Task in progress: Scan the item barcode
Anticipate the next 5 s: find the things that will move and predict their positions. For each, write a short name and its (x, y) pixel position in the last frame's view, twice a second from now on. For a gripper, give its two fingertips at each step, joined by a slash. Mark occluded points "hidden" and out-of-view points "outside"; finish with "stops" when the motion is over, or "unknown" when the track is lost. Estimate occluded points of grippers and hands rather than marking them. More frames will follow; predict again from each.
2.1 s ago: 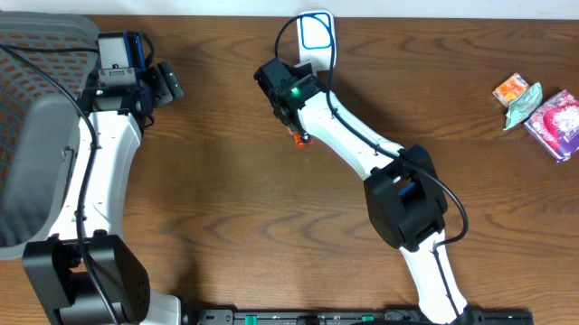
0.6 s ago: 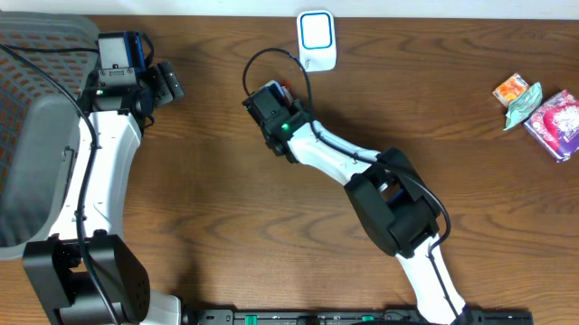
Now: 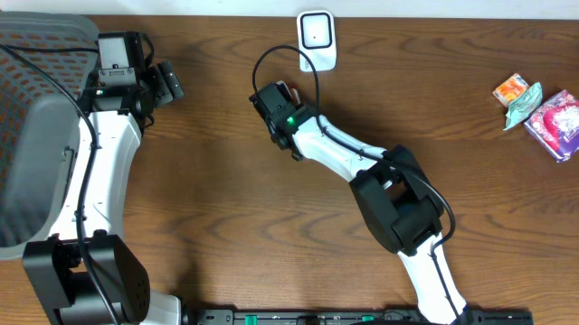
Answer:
red-orange candy bar: (295, 114) (296, 114) (304, 124) (313, 137) stops
right gripper: (280, 135)/(300, 107) (290, 121)/(309, 77) (310, 123)/(331, 77) (333, 132)/(359, 90) (337, 104)/(366, 56) (317, 107)/(345, 58) (302, 114)/(324, 60) (298, 117)/(318, 61) (298, 117)/(317, 61) (298, 118)/(315, 63) (298, 129)/(315, 82)

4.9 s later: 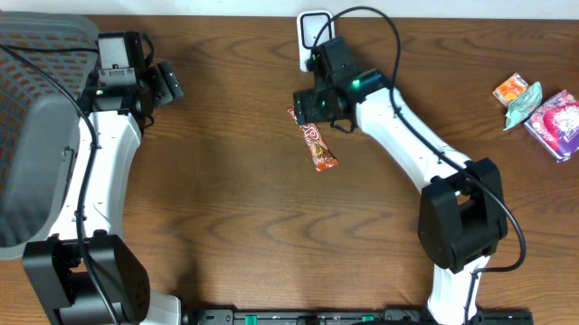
red-orange candy bar: (313, 137) (313, 137) (313, 137) (311, 107) (319, 54) (325, 31) (326, 35) (360, 42) (443, 52) (523, 88) (522, 116)
right gripper: (298, 121)/(312, 67) (299, 150)/(324, 123) (305, 148)/(319, 133) (305, 114)/(316, 105) (312, 65)/(324, 61) (318, 46)/(330, 44) (318, 51)/(330, 49) (352, 55)/(364, 53) (437, 56)/(449, 56) (517, 79)/(527, 83) (516, 94)/(531, 99)

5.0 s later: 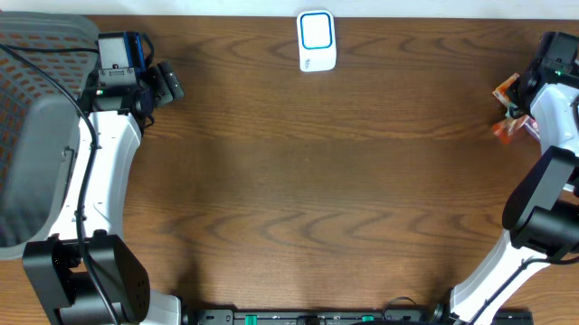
red-orange candy bar: (522, 116) (508, 151) (503, 157) (503, 157) hidden hidden hidden (503, 157) stops
right gripper: (516, 94)/(531, 99) (517, 88)/(537, 78) (493, 60)/(548, 23) (468, 118)/(512, 83) (458, 144)/(494, 118) (458, 149)/(489, 138) (459, 153)/(483, 157) (462, 152)/(486, 157) (485, 160)/(502, 166) (489, 168)/(504, 173) (482, 157)/(496, 163)

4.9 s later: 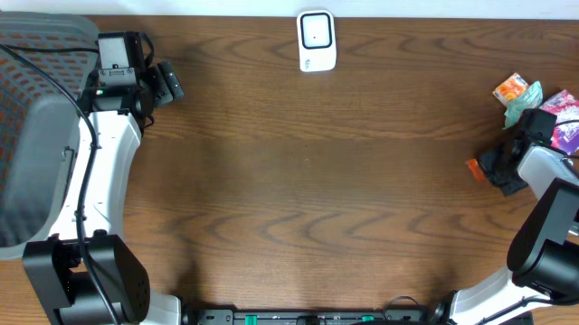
red-orange candy bar: (501, 160) (498, 154) (498, 154) (500, 154) (500, 153) (502, 150) (505, 146) hidden (509, 142) stops
right gripper: (481, 162)/(496, 170) (485, 137)/(498, 137) (490, 123)/(503, 117) (481, 152)/(498, 147) (484, 150)/(498, 142) (487, 145)/(499, 136) (485, 137)/(498, 126) (468, 137)/(485, 121) (470, 138)/(485, 123) (481, 129)/(497, 112) (469, 117)/(487, 94)

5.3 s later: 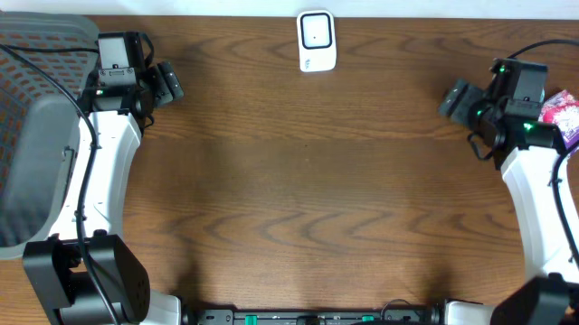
right gripper: (441, 112)/(460, 81) (432, 132)/(448, 102) (423, 153)/(437, 123) (414, 173)/(425, 144) (412, 184)/(421, 155) (408, 190)/(413, 160) (407, 184)/(437, 171) (405, 185)/(454, 184) (405, 189)/(455, 187) (407, 188)/(458, 184) (408, 187)/(459, 184)

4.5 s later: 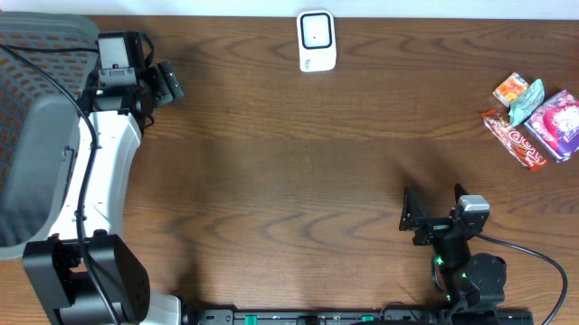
right gripper: (407, 188)/(458, 184) (408, 187)/(459, 184) (408, 187)/(460, 184) (409, 187)/(460, 183) (413, 187)/(466, 183) (417, 187)/(470, 183) stops

